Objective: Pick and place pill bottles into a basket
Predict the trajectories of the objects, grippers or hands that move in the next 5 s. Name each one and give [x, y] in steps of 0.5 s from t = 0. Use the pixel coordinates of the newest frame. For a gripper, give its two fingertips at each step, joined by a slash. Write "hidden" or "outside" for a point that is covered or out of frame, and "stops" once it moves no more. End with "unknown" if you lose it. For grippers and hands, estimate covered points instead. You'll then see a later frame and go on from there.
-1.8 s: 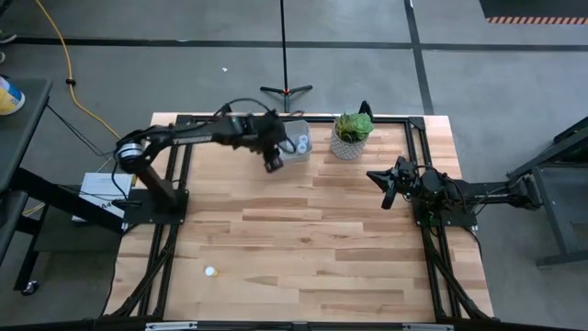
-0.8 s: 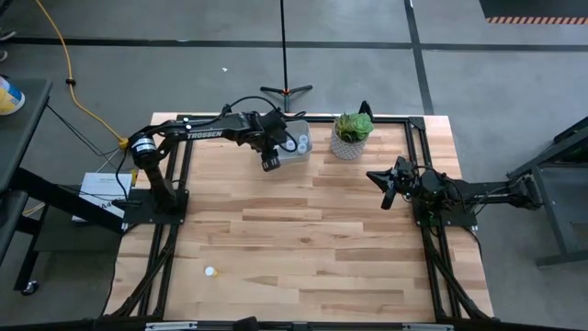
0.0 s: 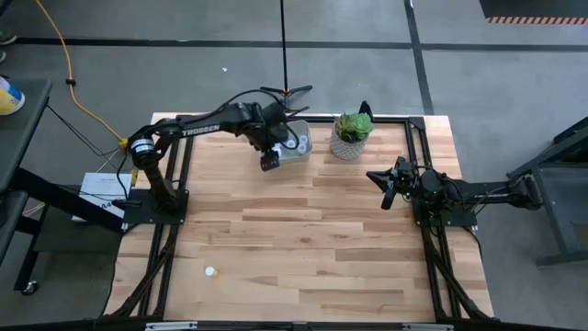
robot's left gripper: [273, 148]/[276, 162] [248, 193]/[245, 211] [269, 197]/[271, 217] [230, 204]/[233, 219] [229, 228]/[226, 244] [220, 250]/[214, 271] [216, 258]/[209, 283] [217, 260]/[212, 282] [214, 264]/[210, 279] [215, 269]/[214, 277] [243, 230]/[241, 239]

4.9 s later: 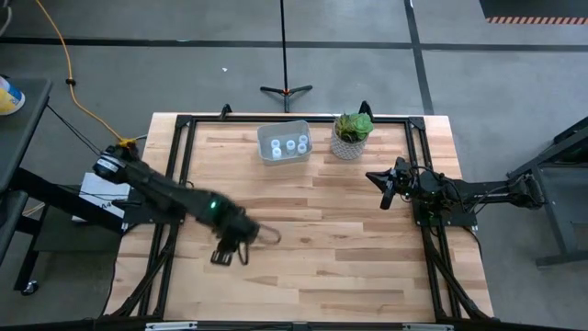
robot's left gripper: [238, 240]/[235, 250] [265, 180]/[265, 190] [268, 143]/[270, 152] [269, 149]/[270, 157] [270, 150]/[270, 161] [281, 131]/[283, 145] [314, 162]/[313, 164] [254, 173]/[254, 174] [229, 173]/[229, 174] [234, 186]/[234, 188] [235, 187]/[234, 191]

